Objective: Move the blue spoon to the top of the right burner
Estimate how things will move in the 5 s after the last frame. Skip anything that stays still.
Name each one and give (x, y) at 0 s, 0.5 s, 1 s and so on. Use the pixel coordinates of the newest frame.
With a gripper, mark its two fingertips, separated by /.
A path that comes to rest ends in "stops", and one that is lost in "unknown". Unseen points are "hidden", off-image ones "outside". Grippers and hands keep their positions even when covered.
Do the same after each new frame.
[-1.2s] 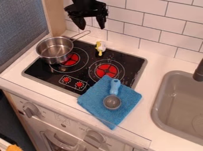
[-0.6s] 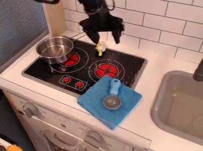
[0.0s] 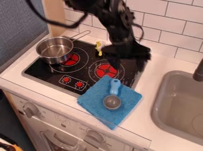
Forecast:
blue-handled spoon with gray bowl: (113, 95) (113, 95) (114, 95) (115, 94) (117, 93) (119, 89) (123, 67) (122, 54) (119, 55) (120, 54) (121, 54)
black robot gripper: (117, 69)/(141, 70) (118, 84)/(145, 88) (114, 85)/(138, 88) (114, 86)/(134, 89) (114, 87)/(130, 89) (115, 84)/(128, 86) (117, 64)/(129, 65) (116, 52)/(128, 52) (115, 55)/(125, 56) (113, 54)/(131, 54) (109, 57)/(130, 56)

